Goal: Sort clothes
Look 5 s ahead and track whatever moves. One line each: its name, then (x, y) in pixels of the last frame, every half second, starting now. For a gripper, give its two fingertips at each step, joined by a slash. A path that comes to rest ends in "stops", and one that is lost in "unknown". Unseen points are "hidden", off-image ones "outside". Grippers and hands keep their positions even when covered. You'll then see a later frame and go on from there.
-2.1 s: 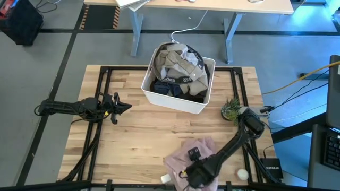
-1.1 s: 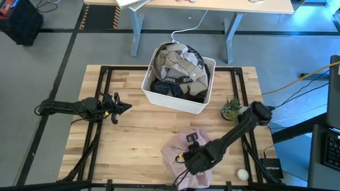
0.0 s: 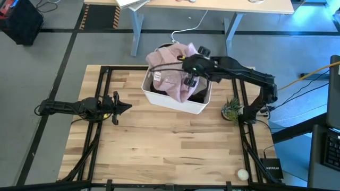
pink garment: (174, 71) (174, 73) (172, 74) (174, 79) stops
right gripper: (175, 67)/(174, 70) (184, 66)/(182, 76) (172, 71)/(172, 74) (177, 79)/(177, 82) (179, 67)/(179, 68) (188, 73)/(188, 74) (192, 92)/(192, 93) (208, 102)/(208, 103) (211, 107)/(211, 108) (211, 109)/(211, 110) (209, 105)/(209, 106)

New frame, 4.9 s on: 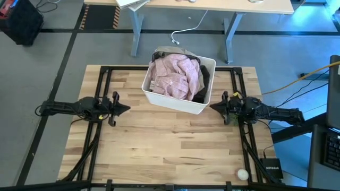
left gripper: (130, 107)/(130, 108) (130, 105)/(130, 106) (131, 104)/(131, 105) (131, 104)/(131, 105) (130, 115)/(130, 116) stops

